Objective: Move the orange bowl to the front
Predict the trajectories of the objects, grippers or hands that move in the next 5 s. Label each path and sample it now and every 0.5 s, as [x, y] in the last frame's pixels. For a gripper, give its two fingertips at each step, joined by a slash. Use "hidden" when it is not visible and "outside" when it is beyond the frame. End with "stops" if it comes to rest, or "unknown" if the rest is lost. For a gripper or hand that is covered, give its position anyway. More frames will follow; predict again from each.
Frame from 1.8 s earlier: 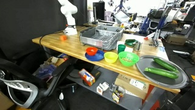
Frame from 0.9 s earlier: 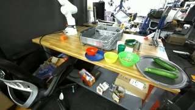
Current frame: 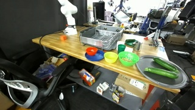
gripper: [185, 33]/[178, 30] [153, 28]/[144, 28] [136, 29]/[127, 30] [136, 29]/[127, 29] [131, 28]/[121, 28] [118, 34]/[109, 34] [118, 33]/[109, 34] [116, 33]/[107, 34] [108, 39]/[98, 39] [104, 41]/[94, 41] [105, 42]/[95, 42]

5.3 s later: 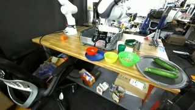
orange bowl: [92, 51] [92, 51] [92, 51] [92, 51] [92, 51] [92, 51] [90, 51] [87, 47] [86, 41] [85, 34] [92, 31]
gripper: [105, 47]/[95, 47] [102, 49]/[92, 48] [100, 51]/[90, 49] [99, 52]/[90, 50] [101, 53]/[92, 51] [100, 53]/[94, 52] [96, 53]/[95, 52] [93, 50]/[93, 50] [88, 43]/[87, 42] [89, 36]/[88, 36] [96, 34]/[96, 34]

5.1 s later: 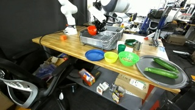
orange bowl: [93, 30] [104, 31] [112, 33] [121, 35] [133, 41] [146, 47] [142, 45] [137, 48] [135, 49] [133, 50] [132, 50]
gripper: [97, 34]/[97, 33] [109, 35]/[108, 34] [110, 35]/[109, 34] [121, 38]/[121, 38] [138, 47]/[138, 46] [144, 50]/[144, 49] [139, 48]/[140, 48] [133, 50]/[134, 50] [131, 53]/[132, 52] [130, 54]/[131, 52] [133, 54]/[135, 49]

